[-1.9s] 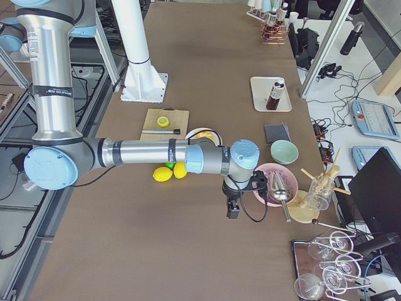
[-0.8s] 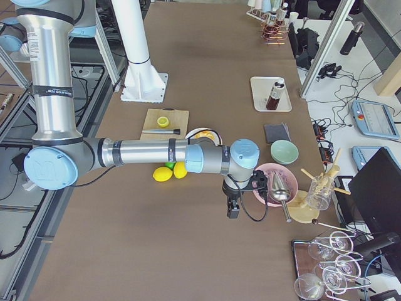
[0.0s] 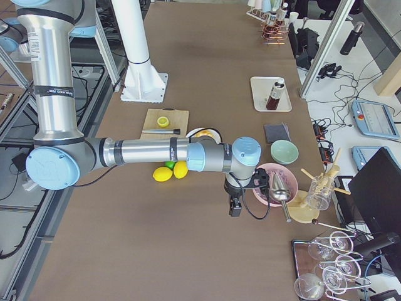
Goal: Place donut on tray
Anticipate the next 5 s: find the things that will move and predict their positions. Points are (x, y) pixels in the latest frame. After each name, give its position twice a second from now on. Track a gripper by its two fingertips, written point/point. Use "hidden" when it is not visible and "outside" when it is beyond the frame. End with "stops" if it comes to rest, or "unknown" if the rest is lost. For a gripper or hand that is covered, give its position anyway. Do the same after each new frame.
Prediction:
white round plate: (203, 144) (203, 144) (203, 144) (203, 144) (203, 144) (203, 144) (203, 144) (203, 144) (204, 142) (213, 118) (221, 93)
yellow glazed donut: (204, 139) (204, 139) (204, 139) (204, 139) (204, 139) (204, 139) (204, 139) (204, 139) (205, 137) (213, 114) (222, 90)
robot's right gripper: (228, 192)/(232, 213) (235, 179)/(241, 200) (232, 149)/(236, 167) (223, 143)/(224, 160) (214, 143)/(212, 158) (207, 149)/(205, 162) (205, 153)/(203, 161) (203, 155)/(202, 161) (202, 158)/(202, 159) (205, 145)/(205, 146) (217, 114)/(217, 114)

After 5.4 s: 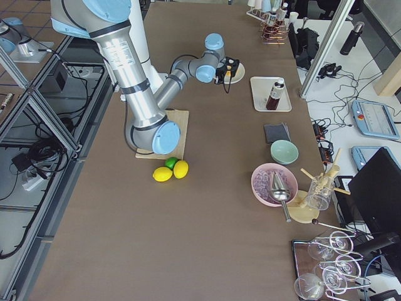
white round plate: (229, 72) (229, 54) (228, 41) (226, 38) (224, 35) (224, 33) (225, 33) (224, 33) (223, 34) (227, 37) (241, 44)
yellow glazed donut: (229, 70) (230, 52) (230, 40) (228, 37) (225, 34) (225, 32) (226, 32) (226, 33) (226, 33) (229, 37) (241, 44)
robot's left gripper: (231, 4)/(229, 6) (228, 13)/(227, 15) (226, 18)/(226, 19) (224, 24)/(224, 26) (223, 26)/(223, 28) (223, 27)/(222, 29) (222, 28)/(222, 29) (222, 28)/(222, 29) (222, 29)/(222, 29) (224, 32)/(224, 32) (235, 38)/(235, 39)
robot's right gripper: (222, 83)/(222, 84) (223, 58)/(223, 59) (218, 48)/(218, 48) (214, 41)/(214, 42) (214, 41)/(214, 41) (216, 40)/(216, 41) (217, 40)/(217, 41) (218, 40)/(217, 41) (218, 41)/(218, 42) (222, 39)/(218, 47) (230, 57)/(226, 69)

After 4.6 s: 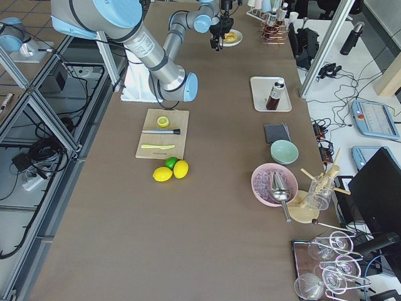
white round plate: (228, 38) (245, 47) (265, 63) (269, 77) (271, 88) stops
yellow glazed donut: (229, 38) (246, 46) (264, 62) (269, 75) (270, 87) stops
robot's left gripper: (226, 33)/(226, 33) (239, 41)/(239, 41) (254, 57)/(255, 57) (261, 73)/(262, 73) (261, 80)/(261, 80) (258, 69)/(262, 72) (246, 39)/(250, 44) (240, 11)/(240, 17) outside/(225, 1) outside outside
robot's right gripper: (223, 40)/(218, 51) (232, 65)/(230, 77) (241, 91)/(242, 103) (244, 120)/(249, 134) (240, 142)/(247, 158) (238, 148)/(244, 164) (232, 165)/(237, 184) (215, 197)/(216, 218) (210, 205)/(209, 228) stops

